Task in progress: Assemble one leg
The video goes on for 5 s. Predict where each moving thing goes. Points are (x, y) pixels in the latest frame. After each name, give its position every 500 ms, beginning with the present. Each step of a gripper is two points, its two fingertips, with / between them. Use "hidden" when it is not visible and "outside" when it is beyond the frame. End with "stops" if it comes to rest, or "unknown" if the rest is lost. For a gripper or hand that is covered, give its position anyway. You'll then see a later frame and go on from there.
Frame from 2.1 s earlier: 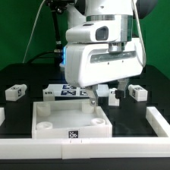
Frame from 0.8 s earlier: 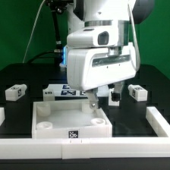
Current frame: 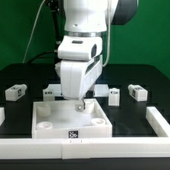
white square tabletop: (70, 119) (70, 119) (70, 119) (70, 119) (70, 119) (70, 119) (70, 120) (73, 121) (95, 121) (115, 124) (121, 124)
gripper: (81, 109)/(88, 98) (82, 105)/(81, 95) (82, 106)/(79, 95) (75, 106)/(72, 95) (73, 113)/(70, 101) (74, 110)/(72, 102) (73, 107)/(73, 105) (76, 107)/(76, 106) (98, 107)/(98, 106) (115, 111)/(115, 110) (120, 111)/(120, 110)

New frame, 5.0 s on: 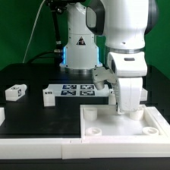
gripper: (120, 111)/(120, 110) (122, 117)/(117, 105) (122, 117)/(117, 105) (120, 101)/(120, 91) (116, 100)/(124, 92) (119, 93)/(140, 89) (123, 90)/(145, 88) (120, 84)/(142, 84) (127, 83)/(147, 82) (131, 89)/(151, 88) (129, 91)/(149, 90)

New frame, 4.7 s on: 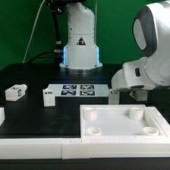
white table leg with tags: (138, 93) (138, 93) (139, 91) (139, 82) (140, 74) (143, 76) (145, 76) (146, 78) (148, 84) (150, 89) (156, 92)
gripper: (130, 91)/(150, 90) (130, 91)/(147, 91) (134, 91)/(143, 91) (134, 81)/(143, 81) (134, 70)/(145, 70) (138, 74)/(149, 74) (136, 74)/(147, 73) (139, 75)/(151, 74) (135, 80)/(147, 78) (145, 88)/(157, 86) (147, 90)/(160, 88)

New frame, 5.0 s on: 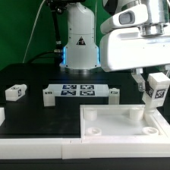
white table leg with tags: (156, 92) (155, 97) (154, 103) (155, 108) (154, 111) (153, 113) stops
gripper: (147, 90)/(160, 88) (142, 94)/(154, 92) (144, 101)/(156, 99) (147, 105)/(159, 103) (144, 110)/(157, 108) (145, 112)/(157, 111) (138, 114)/(164, 110) (138, 106)/(165, 103) (137, 109)/(164, 104) (138, 109)/(166, 102) (144, 109)/(161, 105)

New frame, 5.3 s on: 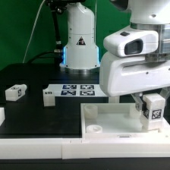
gripper: (144, 109)/(157, 106) (144, 108)/(159, 108) (151, 107)/(163, 111) (146, 105)/outside (139, 110)/outside (139, 113)/(167, 107) (145, 112)/(161, 108) (145, 112)/(158, 110) (145, 110)/(159, 112) (145, 109)/(160, 113) (140, 110)/outside

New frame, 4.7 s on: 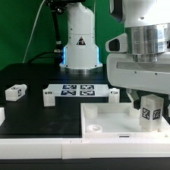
gripper: (142, 109)/(164, 114) (139, 111)/outside (137, 113)/(167, 108) (144, 111)/(157, 109) (142, 110)/(157, 112) (144, 109)/(156, 113) (139, 109)/(163, 113) (137, 110)/outside (137, 113)/(165, 108) (145, 111)/(158, 110) (142, 110)/(157, 112)

